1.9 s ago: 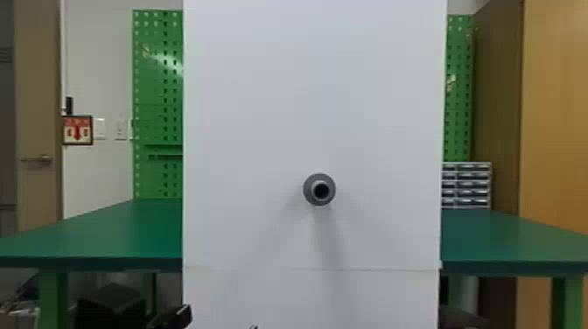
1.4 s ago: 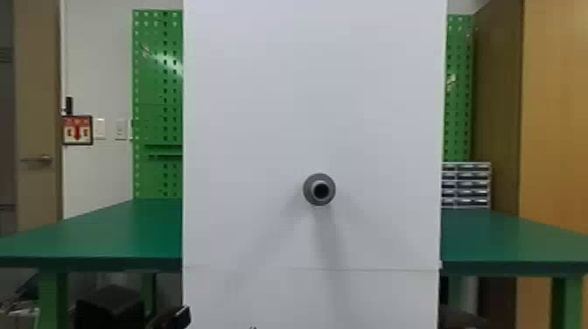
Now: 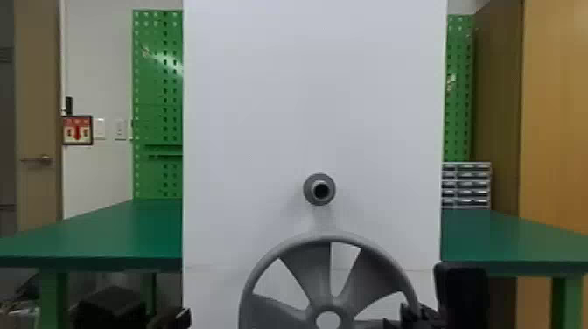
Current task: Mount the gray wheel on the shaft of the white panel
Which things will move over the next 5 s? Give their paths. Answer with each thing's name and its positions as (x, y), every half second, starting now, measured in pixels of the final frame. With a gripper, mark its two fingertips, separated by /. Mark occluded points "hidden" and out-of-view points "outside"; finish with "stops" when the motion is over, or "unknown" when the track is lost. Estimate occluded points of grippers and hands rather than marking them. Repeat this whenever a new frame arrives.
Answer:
gray five-spoke wheel: (328, 319) (330, 274) (325, 241) (320, 212) (315, 185) (319, 182) (322, 189) stops
robot's left gripper: (199, 304)/(258, 322) (201, 305)/(259, 324) (203, 306)/(262, 326) (207, 306)/(266, 327) (213, 303)/(272, 325) stops
robot's right gripper: (402, 308)/(408, 307) (402, 259)/(408, 259) (397, 233)/(402, 232) (394, 212)/(399, 212) (391, 190)/(397, 190) (395, 188)/(401, 188) (395, 196)/(401, 197) (396, 196)/(402, 197) (396, 197)/(402, 198) (394, 194)/(400, 195) (393, 192)/(399, 193)

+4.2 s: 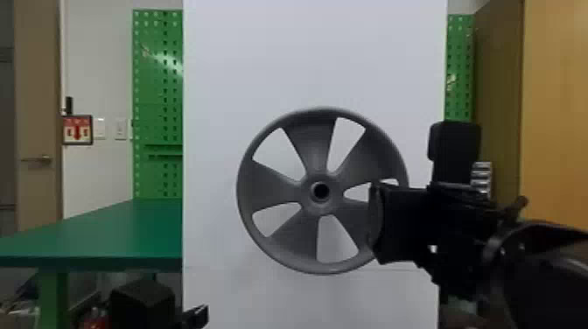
robot's right gripper: (394, 196)/(400, 197) (392, 193)/(398, 194) (393, 193)/(399, 193) (394, 193)/(400, 194) (390, 196)/(395, 197) (384, 196)/(389, 196) (385, 199)/(390, 199) (386, 202)/(390, 203) stops

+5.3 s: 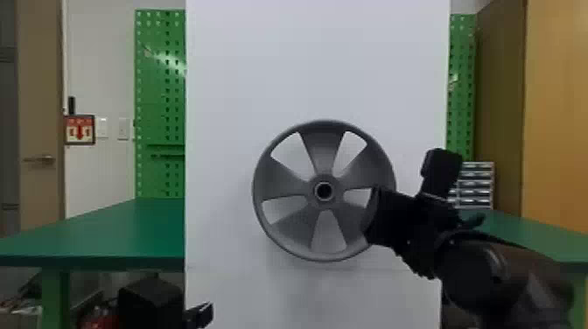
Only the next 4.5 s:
robot's left gripper: (221, 300)/(280, 324) (220, 298)/(280, 323) (221, 297)/(280, 322) (220, 299)/(279, 323) (219, 300)/(278, 323) (218, 298)/(278, 320) (214, 297)/(274, 318) (210, 298)/(269, 319) (205, 300)/(264, 320) (204, 300)/(263, 320)
robot's right gripper: (385, 203)/(408, 211) (373, 202)/(422, 218) (373, 202)/(423, 219) (371, 202)/(422, 218) (363, 235)/(418, 246) (372, 304)/(431, 313) outside outside outside outside

